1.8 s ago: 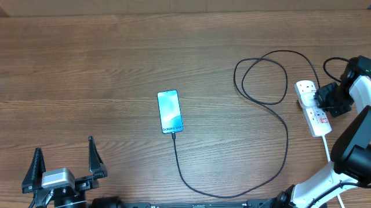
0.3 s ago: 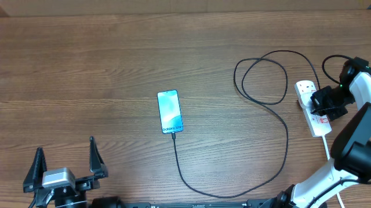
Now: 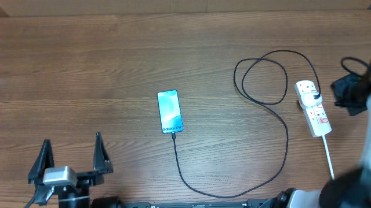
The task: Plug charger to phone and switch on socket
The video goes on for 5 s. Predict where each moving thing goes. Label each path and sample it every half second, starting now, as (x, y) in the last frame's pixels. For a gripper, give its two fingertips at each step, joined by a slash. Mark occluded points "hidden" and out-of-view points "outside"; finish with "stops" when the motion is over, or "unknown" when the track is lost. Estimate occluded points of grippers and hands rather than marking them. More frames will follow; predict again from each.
robot's left gripper: (50, 138)/(96, 133) (70, 117)/(104, 112) (82, 118)/(111, 113) (86, 121)/(114, 114) (90, 124)/(117, 117) stops
robot's right gripper: (338, 96)/(338, 96) (370, 43)/(370, 43) outside (360, 31)/(361, 30) (334, 71)/(336, 68) (329, 124)/(332, 120) (334, 170)/(338, 165) outside outside outside outside

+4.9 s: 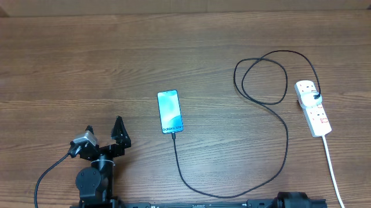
robot's right gripper: outside outside outside outside (316, 140)/(348, 135) (339, 132)/(370, 139) (299, 108)/(327, 112) (286, 108)/(312, 112) (282, 111)/(306, 117) stops

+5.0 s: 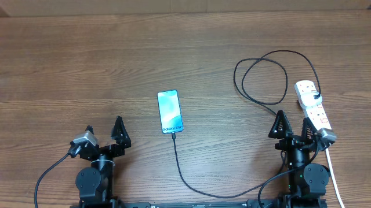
robot's left gripper: (91, 126)/(118, 119) (93, 126)/(120, 119) (99, 124)/(126, 120) (101, 122)/(131, 121) stops

